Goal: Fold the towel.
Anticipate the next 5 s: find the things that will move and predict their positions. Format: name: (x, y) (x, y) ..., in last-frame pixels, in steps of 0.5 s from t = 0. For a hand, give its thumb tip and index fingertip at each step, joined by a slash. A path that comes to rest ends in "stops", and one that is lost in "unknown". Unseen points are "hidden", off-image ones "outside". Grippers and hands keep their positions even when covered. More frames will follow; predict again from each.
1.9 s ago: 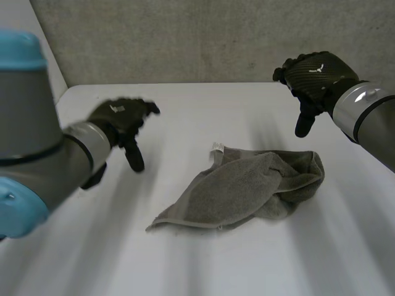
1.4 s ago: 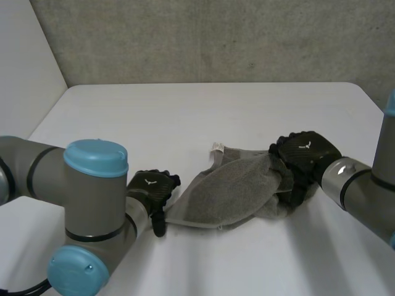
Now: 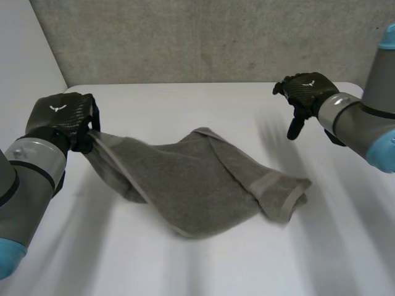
gray towel: (194, 181) (191, 180) (186, 155) (184, 118) (191, 170) (189, 189) (184, 186) (182, 165) (186, 121) (192, 126) (195, 172)
left robot hand: (90, 137)/(97, 128) (86, 136)/(92, 126) (73, 102)/(79, 91) (58, 47)/(64, 35) (85, 114)/(90, 103) (85, 135)/(90, 126) (79, 133)/(84, 124) (77, 109)/(81, 98) (72, 75)/(76, 64) (64, 118)/(69, 107) (50, 173)/(59, 162)
right robot hand: (291, 137)/(275, 92) (288, 166)/(275, 136) (293, 142)/(282, 121) (304, 68)/(295, 45) (297, 116)/(286, 77) (295, 181)/(282, 146) (283, 203)/(271, 177) (279, 140)/(270, 119) (293, 72)/(284, 55) (309, 124)/(296, 109) (340, 179)/(323, 163)

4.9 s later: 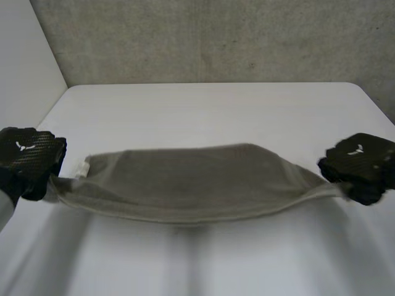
gray towel: (194, 183) (195, 126) (196, 68) (206, 138) (217, 192) (222, 180) (221, 176) (221, 176) (240, 181) (259, 186) (232, 187)
left robot hand: (48, 184)/(56, 173) (61, 128)/(69, 117) (75, 73)/(81, 62) (76, 148)/(86, 133) (90, 189)/(102, 173) (118, 148)/(128, 129) (115, 129)/(131, 93) (104, 136)/(113, 84) (103, 150)/(107, 92) (107, 153)/(111, 93) (123, 156)/(130, 96)
right robot hand: (343, 191)/(325, 175) (331, 133)/(316, 117) (319, 75)/(307, 59) (339, 161)/(320, 145) (341, 210)/(321, 196) (322, 174)/(304, 152) (337, 145)/(321, 100) (340, 179)/(324, 130) (354, 192)/(339, 156) (337, 158)/(329, 142) (195, 188)/(184, 179)

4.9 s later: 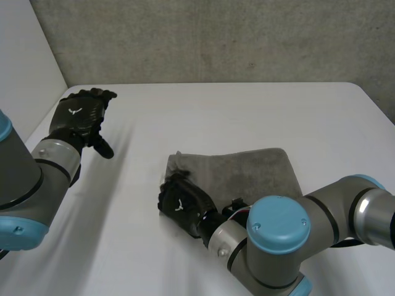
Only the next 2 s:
gray towel: (232, 187) (232, 188) (222, 190) (212, 191) (204, 192)
left robot hand: (110, 155)/(115, 96) (176, 157)/(189, 97) (160, 150)/(169, 87) (144, 142)/(150, 76) (131, 136)/(134, 67)
right robot hand: (175, 184)/(165, 186) (277, 205)/(260, 155) (252, 202)/(230, 151) (227, 200)/(200, 146) (207, 197)/(175, 143)

